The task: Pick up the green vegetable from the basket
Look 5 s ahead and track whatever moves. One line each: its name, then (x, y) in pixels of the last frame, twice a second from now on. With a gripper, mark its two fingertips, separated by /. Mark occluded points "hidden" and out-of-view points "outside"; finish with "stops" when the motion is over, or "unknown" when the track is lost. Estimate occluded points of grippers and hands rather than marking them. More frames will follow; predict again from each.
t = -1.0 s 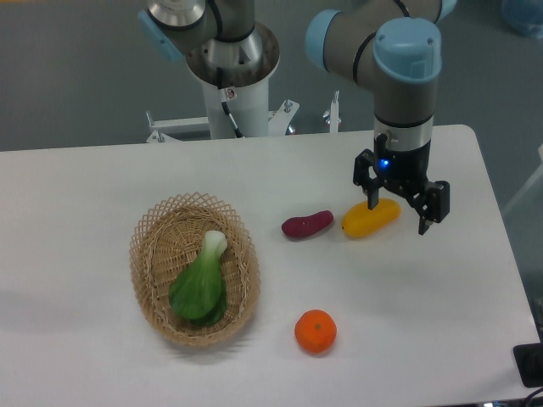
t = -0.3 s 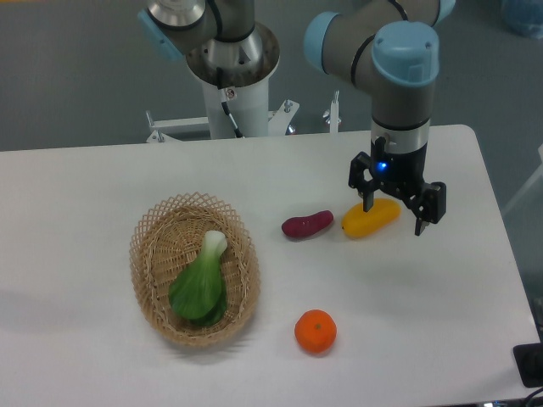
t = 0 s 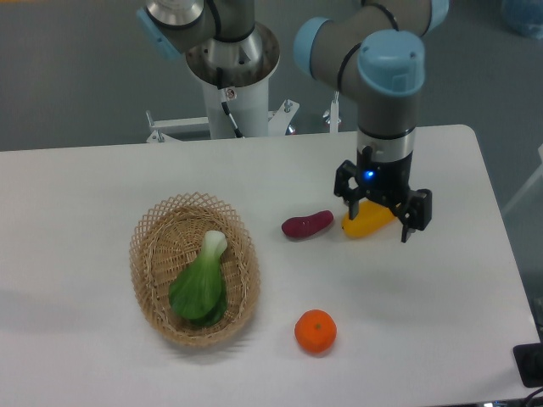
green bok choy: (200, 282) (200, 282) (200, 282) (200, 282) (200, 282) (200, 282) (200, 284) (202, 291) (205, 300) (227, 307) (308, 286)
gripper: (406, 237)/(357, 216) (337, 258)/(288, 242) (253, 258)/(212, 237) (234, 255)/(198, 232) (229, 252)/(195, 229) (228, 252)/(194, 229) (228, 256)/(206, 241) (225, 257)/(209, 246) (226, 263)/(209, 251) (253, 273)/(233, 263) (331, 253)/(309, 243)

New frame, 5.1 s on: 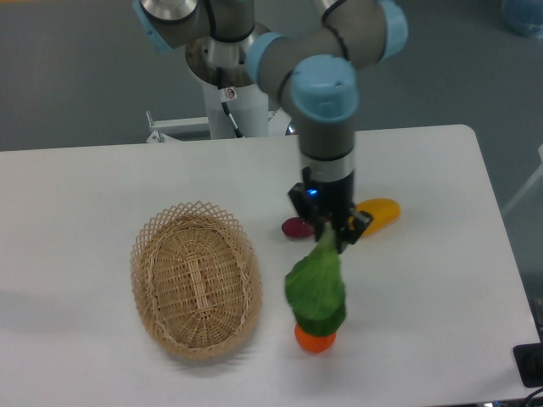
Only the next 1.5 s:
green bok choy: (317, 283) (378, 259) (383, 256) (387, 254)
gripper: (341, 250)/(319, 238) (408, 227)/(386, 214) (420, 223)/(399, 210) (415, 225)/(395, 212)

